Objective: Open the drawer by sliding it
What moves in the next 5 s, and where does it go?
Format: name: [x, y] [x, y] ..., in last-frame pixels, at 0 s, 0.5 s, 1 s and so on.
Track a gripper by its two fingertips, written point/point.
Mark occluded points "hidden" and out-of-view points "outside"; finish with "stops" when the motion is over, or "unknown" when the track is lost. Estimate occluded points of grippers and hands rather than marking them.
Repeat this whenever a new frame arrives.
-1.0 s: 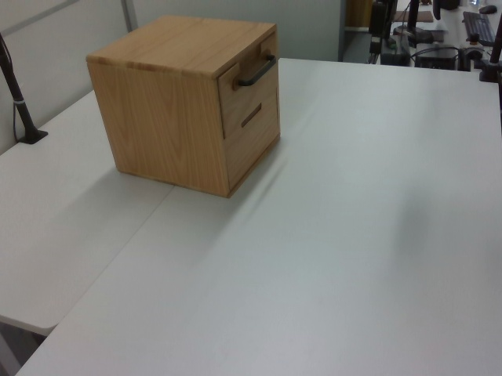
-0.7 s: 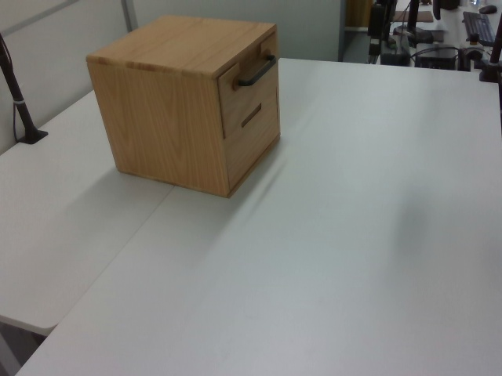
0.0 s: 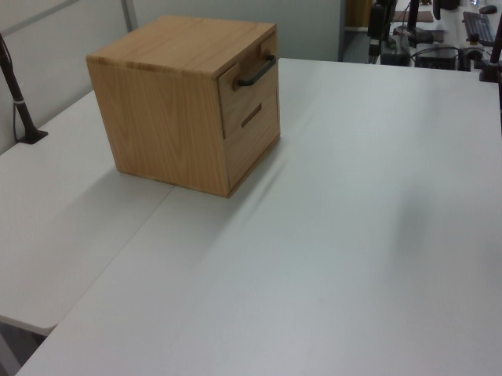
wooden drawer with black handle: [205, 81] [205, 81] [205, 81] [205, 81] [205, 81] [204, 81] [203, 81] [211, 82] [231, 86] [262, 90] [284, 95]
gripper: [383, 41]/[374, 55] [376, 45]/[364, 58] [342, 41]/[310, 39] [305, 51]/[285, 42] [282, 62]/[277, 59] [268, 69]/[262, 64] [264, 77]/[257, 72] [266, 77]/[261, 73] [300, 81]/[295, 79] [334, 84]/[328, 82] [365, 80]/[354, 79]

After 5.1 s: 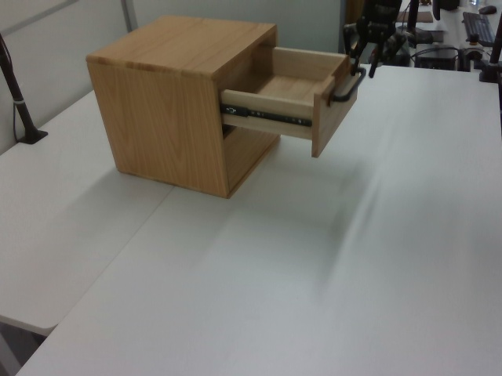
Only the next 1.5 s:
gripper: [369, 77]/[354, 75] [385, 52]/[347, 46] [400, 40]/[369, 43] [391, 46]/[374, 62]

